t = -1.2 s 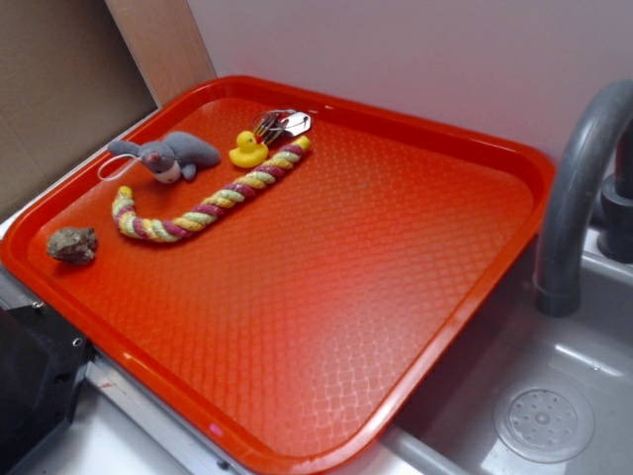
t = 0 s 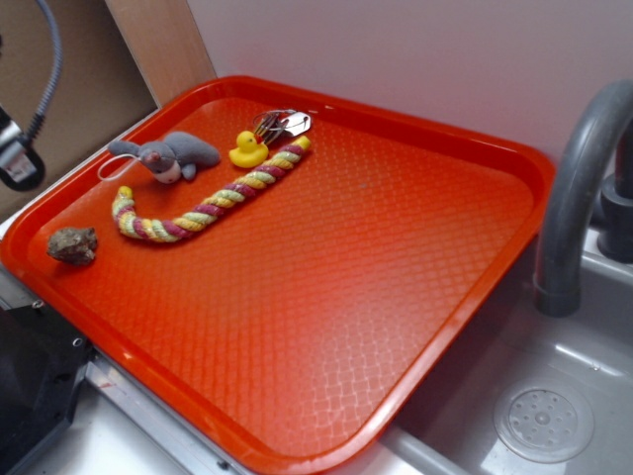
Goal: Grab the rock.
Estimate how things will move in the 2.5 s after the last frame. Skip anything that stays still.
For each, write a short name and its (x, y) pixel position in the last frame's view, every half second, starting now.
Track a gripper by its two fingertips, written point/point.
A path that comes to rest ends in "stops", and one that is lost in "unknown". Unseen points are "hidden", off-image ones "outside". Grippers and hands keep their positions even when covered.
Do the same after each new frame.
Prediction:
rough brown rock: (72, 245) (72, 245) (72, 245) (69, 236) (64, 221) (67, 140)
black robot gripper: (26, 184)/(0, 139) (66, 239)/(16, 193) (92, 277)/(41, 231) (93, 269)/(50, 227) (91, 249)/(49, 211) (103, 168)/(53, 125)

